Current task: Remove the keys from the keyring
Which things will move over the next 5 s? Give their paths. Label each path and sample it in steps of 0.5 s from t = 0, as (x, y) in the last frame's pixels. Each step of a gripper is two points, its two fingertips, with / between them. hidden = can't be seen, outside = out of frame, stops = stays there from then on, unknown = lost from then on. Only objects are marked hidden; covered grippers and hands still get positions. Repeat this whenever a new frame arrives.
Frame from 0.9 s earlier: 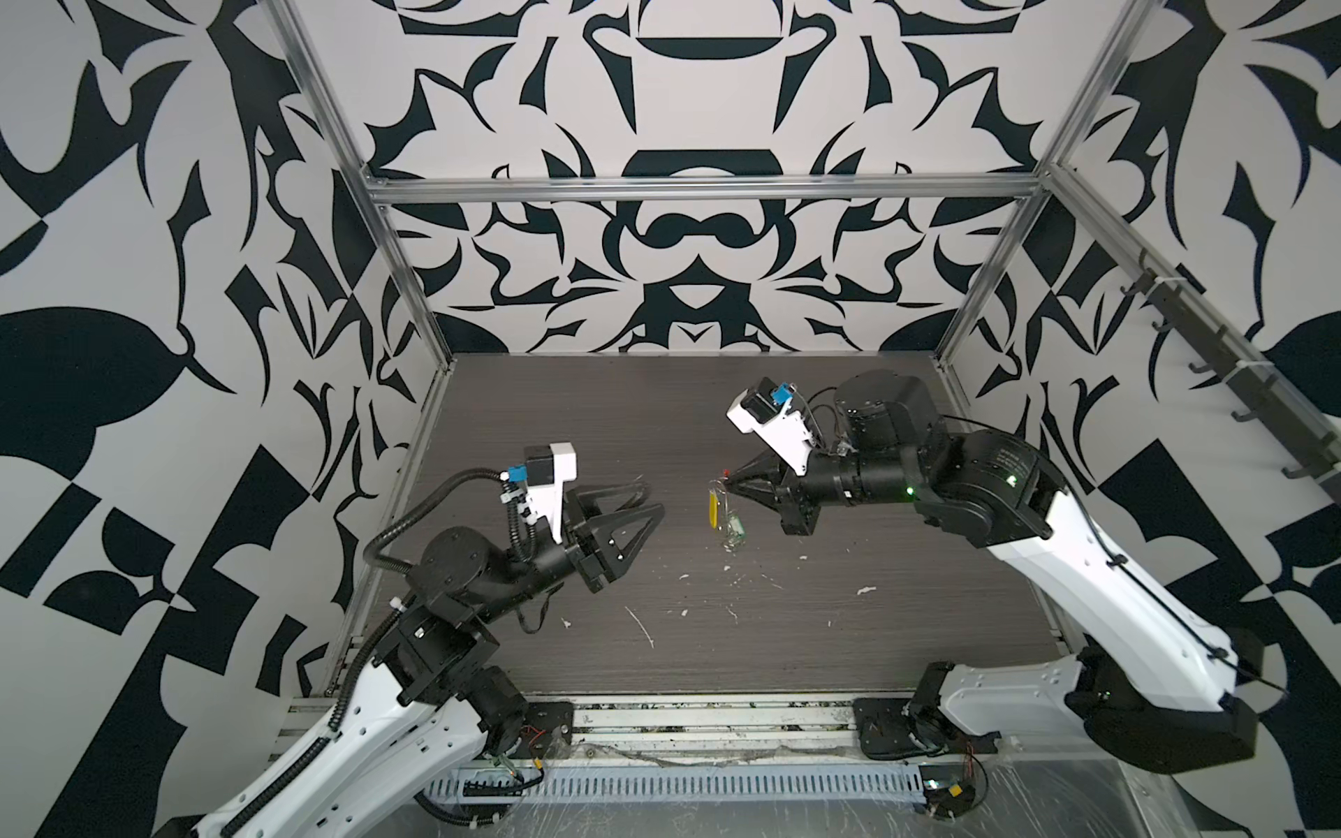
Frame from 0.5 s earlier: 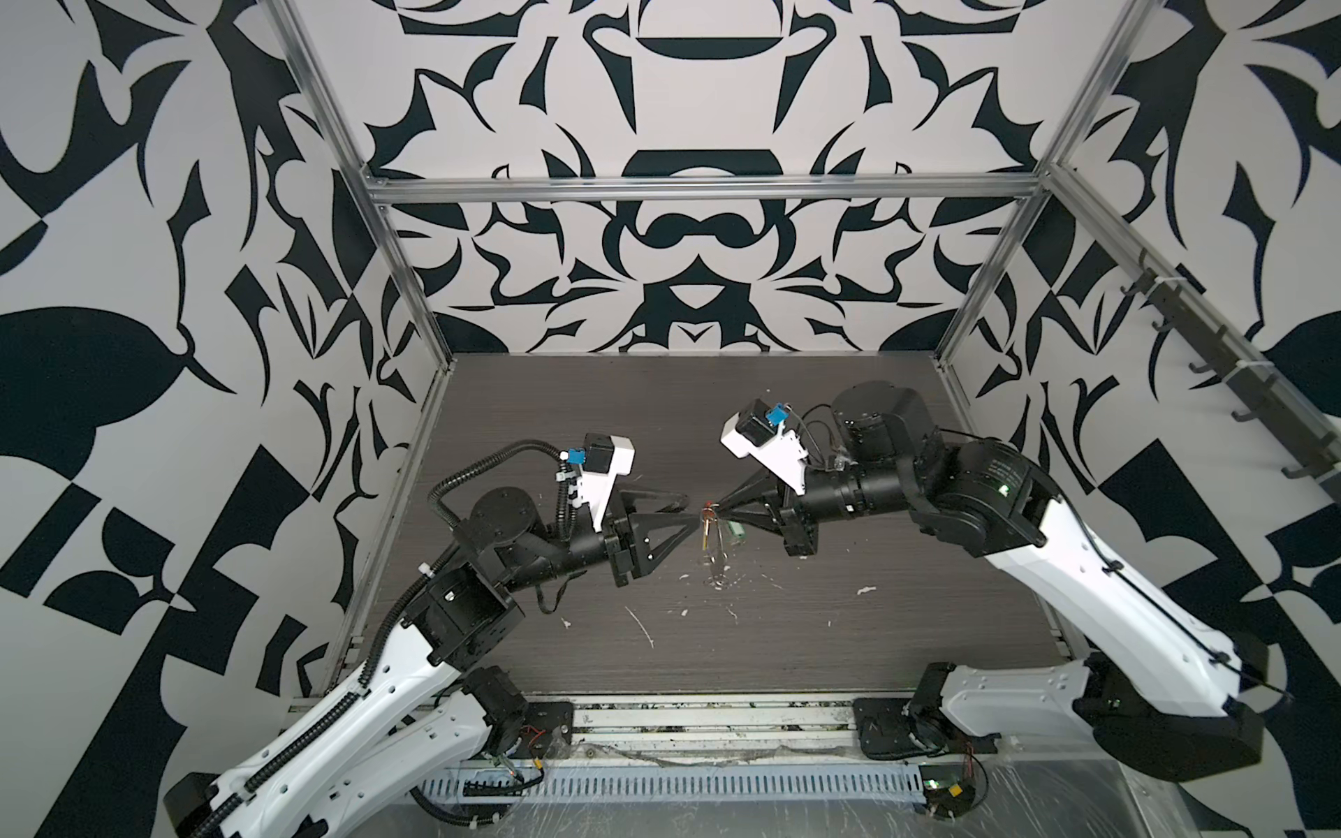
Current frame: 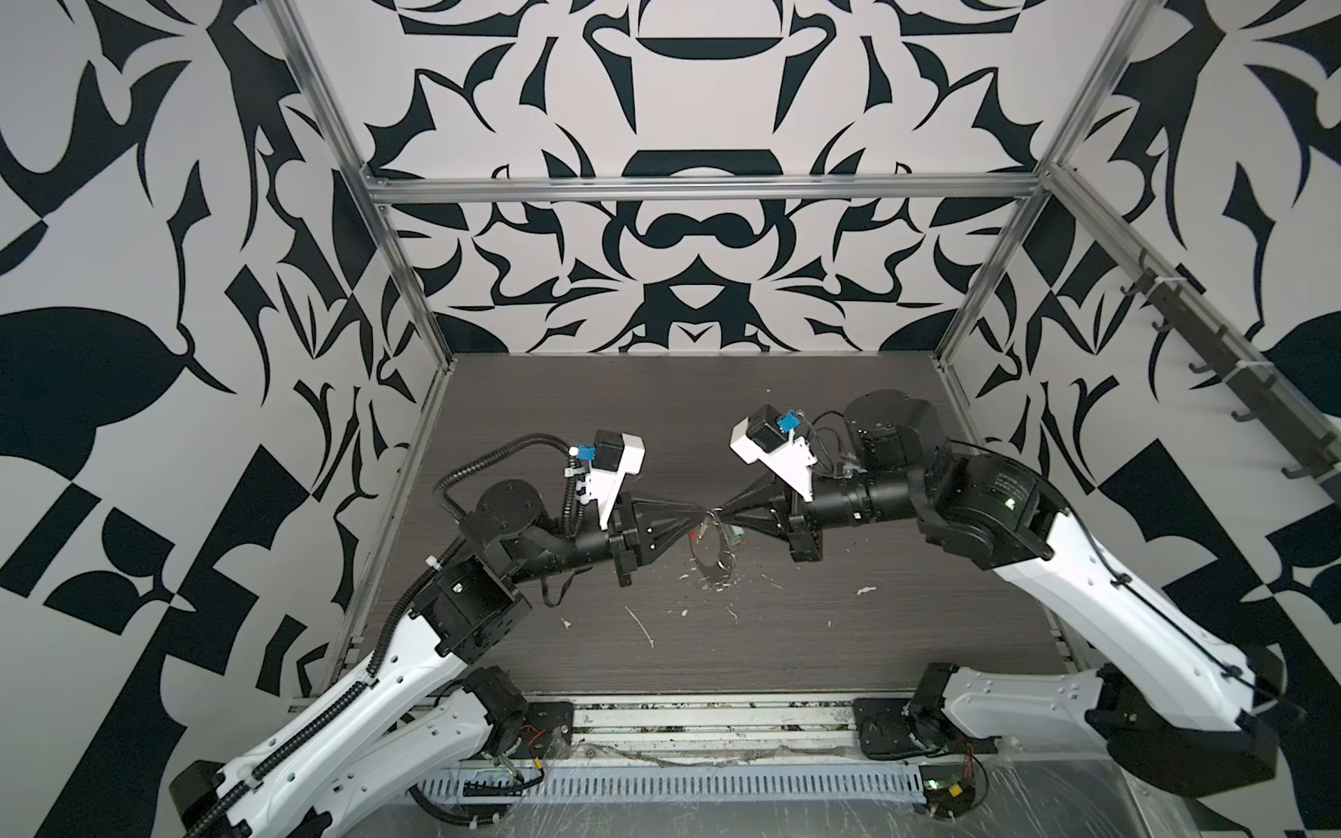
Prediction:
large metal keyring with red grip: (714, 551) (717, 547) (715, 530) (718, 517) (724, 530) (690, 585) (662, 616) (656, 600) (658, 588) stops
key with yellow tag: (700, 538) (704, 534) (707, 525) (684, 594) (784, 596) (800, 593) stops
left gripper: (704, 513)/(702, 507) (702, 511)/(700, 507) (703, 507)/(701, 503) (698, 513)/(692, 502) (688, 510)/(669, 492) (680, 511)/(646, 476) (684, 513)/(647, 484) (683, 513)/(644, 486) (689, 510)/(649, 484) (676, 485)/(628, 469) (630, 475)/(587, 464)
right gripper: (717, 515)/(719, 509) (719, 513)/(721, 507) (717, 497)/(719, 491) (718, 488)/(720, 482) (721, 499)/(723, 493) (695, 559)/(697, 552) (671, 579)/(675, 574) (668, 559)/(665, 553) (679, 539)/(673, 525) (729, 526)/(720, 502) (764, 518)/(758, 489)

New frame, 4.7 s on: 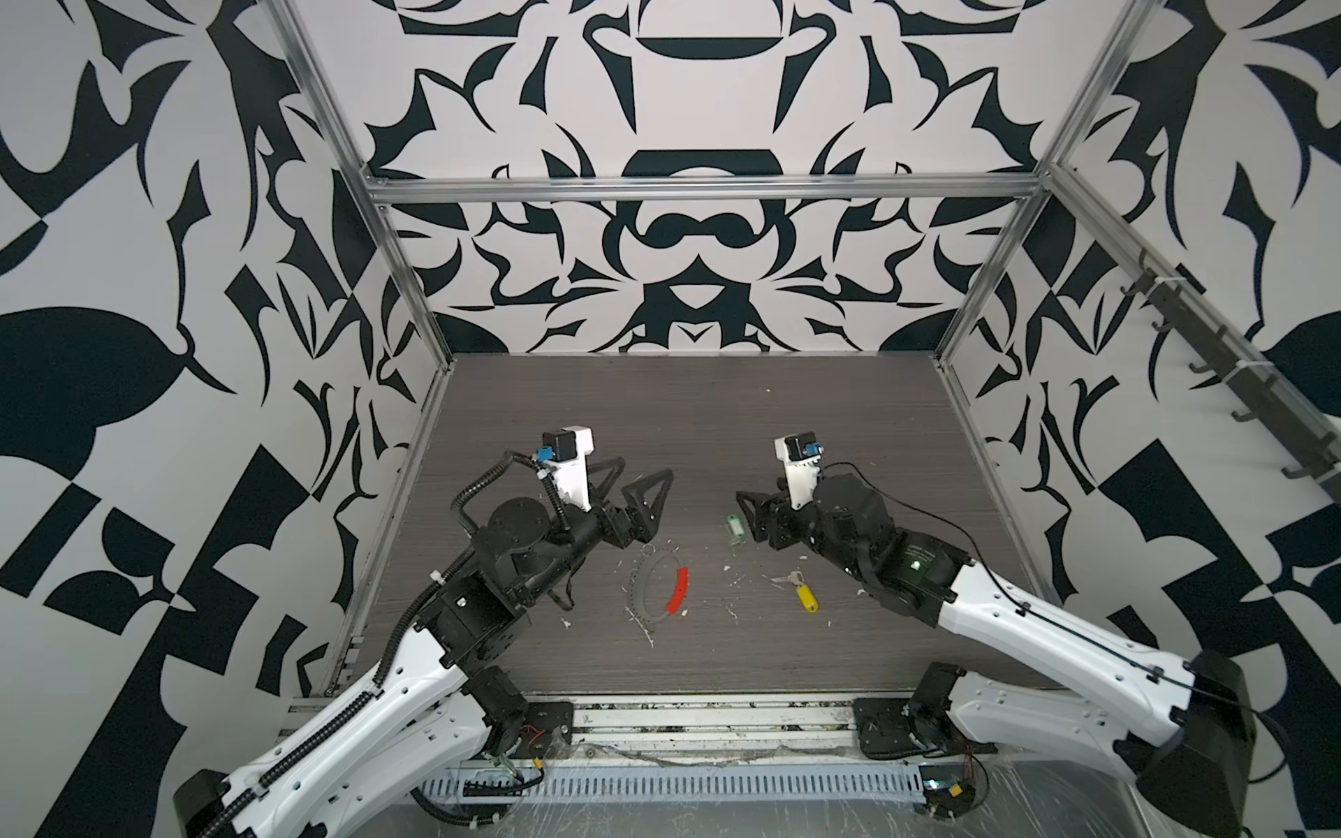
left gripper: (670, 476)/(620, 463) (610, 475)/(571, 465) (550, 474)/(522, 466) (519, 472)/(494, 467) stops
right gripper: (748, 522)/(738, 494) (773, 517)/(768, 487) (797, 511)/(799, 479) (821, 502)/(832, 476) (841, 495)/(863, 486) (849, 489)/(876, 487) (849, 484)/(876, 482) (849, 484)/(876, 482) (849, 484)/(876, 482) (849, 479)/(876, 477) (852, 450)/(879, 452)

